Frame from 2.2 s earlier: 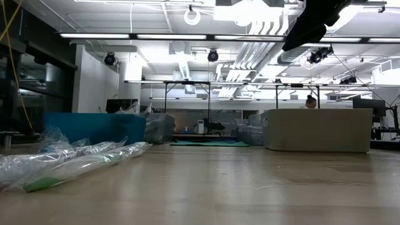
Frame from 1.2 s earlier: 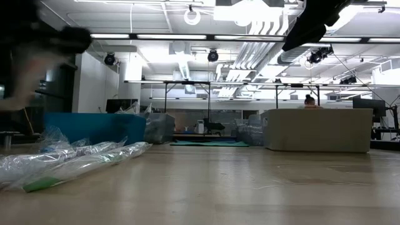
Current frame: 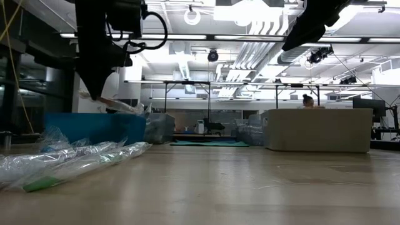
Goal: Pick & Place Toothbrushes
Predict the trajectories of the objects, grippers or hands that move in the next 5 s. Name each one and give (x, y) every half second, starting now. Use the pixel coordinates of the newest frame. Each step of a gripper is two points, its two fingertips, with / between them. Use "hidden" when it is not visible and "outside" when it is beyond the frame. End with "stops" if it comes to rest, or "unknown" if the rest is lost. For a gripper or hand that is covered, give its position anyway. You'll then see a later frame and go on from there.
wrapped orange toothbrush: (111, 103) (115, 108) (124, 113) stops
robot's left gripper: (95, 99)/(95, 99) (90, 111)/(90, 111) (94, 111)/(86, 113) (97, 108)/(87, 110) (99, 90)/(89, 92) (82, 79)/(67, 80) (20, 59)/outside outside outside outside outside
robot's right gripper: (287, 43)/(284, 50) (287, 43)/(284, 50) (287, 43)/(284, 50) (288, 43)/(285, 51) (293, 45)/(292, 55) (300, 38)/(299, 50) (302, 21)/(300, 39) (299, 5)/(297, 33) outside/(289, 25) outside/(284, 29) outside/(287, 27)

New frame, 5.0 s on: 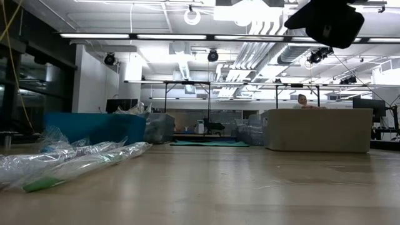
wrapped dark toothbrush: hidden hidden hidden hidden (209, 44) (199, 36) (191, 34) (189, 37) (192, 36) (202, 39) (219, 49)
robot's left gripper: outside outside outside (123, 65)/(121, 66) (195, 62)/(194, 63) (197, 42)/(197, 42) (188, 52)/(188, 53) (185, 51)/(185, 52) (192, 49)/(192, 49) (198, 48)/(198, 48) (196, 54)/(194, 60)
robot's right gripper: outside/(287, 27) outside/(299, 17) outside outside/(280, 5) (265, 4)/(266, 20) (217, 39)/(225, 43) (199, 47)/(209, 49) (191, 37)/(197, 41) (191, 32)/(195, 35) (192, 31)/(193, 33) (200, 42)/(200, 42)

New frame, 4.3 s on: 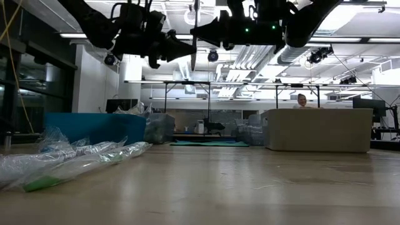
wrapped dark toothbrush: (195, 34) (212, 45) (230, 56) (239, 74) (247, 93) (256, 112) (251, 122) stops
robot's left gripper: (195, 50)/(195, 50) (199, 50)/(198, 52) (185, 59)/(183, 68) (172, 74)/(169, 81) (171, 75)/(168, 83) (171, 76)/(168, 83) (170, 77)/(167, 84) (169, 71)/(166, 77) (139, 79)/(126, 80) (102, 81)/(71, 81) (77, 126)/(35, 130)
robot's right gripper: (191, 31)/(194, 33) (193, 35)/(193, 35) (223, 57)/(224, 57) (253, 80)/(253, 80) (259, 106)/(260, 106) (262, 116)/(263, 116) (260, 115)/(263, 116) (264, 92)/(270, 94) (270, 75)/(273, 79) (289, 47)/(288, 55) (321, 17)/(313, 32)

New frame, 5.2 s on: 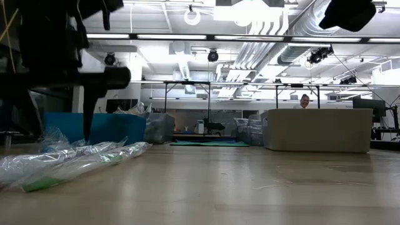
wrapped blue toothbrush: (51, 145) (57, 135) (87, 106) (187, 39) (229, 30) (229, 30) (228, 31) (234, 41) (266, 62) (297, 84) (316, 97)
robot's left gripper: (83, 140)/(41, 146) (73, 155)/(42, 160) (77, 128)/(74, 129) (208, 53)/(208, 54) (232, 29)/(232, 30) (231, 33)/(231, 33) (230, 36)/(230, 36) (228, 41)/(226, 44) (196, 49)/(190, 56) (184, 75)/(178, 81) (182, 80)/(175, 85)
robot's right gripper: (331, 9)/(321, 27) (338, 10)/(325, 29) (338, 10)/(325, 29) (306, 61)/(303, 64) (256, 33)/(258, 37) (242, 10)/(241, 15) (219, 15)/(220, 17) (223, 19)/(223, 20) (245, 38)/(245, 38) (280, 70)/(280, 71) (290, 107)/(290, 107)

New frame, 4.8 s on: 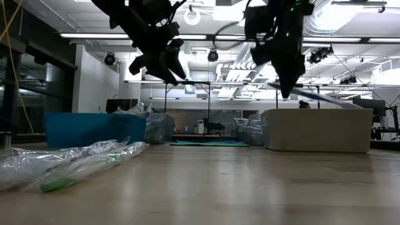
wrapped teal toothbrush: (53, 155) (53, 155) (53, 155) (53, 155) (53, 155) (52, 156) (45, 155) (58, 138) (134, 97) (250, 47) (258, 19)
robot's left gripper: (183, 79)/(176, 85) (182, 80)/(174, 86) (172, 86)/(163, 90) (139, 101)/(122, 100) (126, 111)/(101, 115) (118, 145)/(92, 149) (100, 155)/(91, 156) (88, 132)/(87, 132) (158, 106)/(158, 106) (219, 77)/(219, 77) (242, 44)/(242, 44)
robot's right gripper: (286, 95)/(286, 95) (288, 113)/(289, 114) (299, 103)/(301, 105) (290, 79)/(291, 82) (287, 62)/(284, 68) (288, 47)/(284, 55) (289, 43)/(286, 52) (297, 50)/(293, 58) (300, 69)/(297, 73) (288, 63)/(287, 66) (265, 38)/(264, 41)

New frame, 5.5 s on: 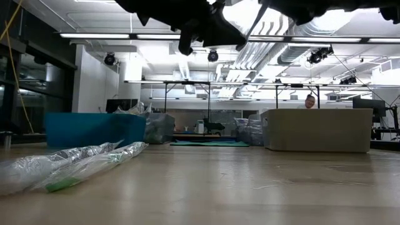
wrapped teal toothbrush: (258, 17) (257, 18) (251, 22) (278, 34) (284, 58) (289, 81) (292, 99) (289, 110) stops
robot's left gripper: (244, 41)/(244, 41) (243, 42)/(243, 43) (231, 42)/(226, 51) (188, 57)/(178, 64) (182, 60)/(171, 68) (180, 62)/(169, 69) (177, 64)/(166, 70) (175, 66)/(162, 70) (133, 94)/(106, 93) (124, 107)/(85, 111) (104, 153)/(60, 158)
robot's right gripper: outside/(258, 3) outside outside (268, 29)/(268, 29) (283, 53)/(283, 54) (293, 80)/(293, 80) (296, 112)/(296, 113) (297, 97)/(298, 99) (306, 65)/(304, 71) (322, 46)/(317, 54) (344, 24)/(336, 38)

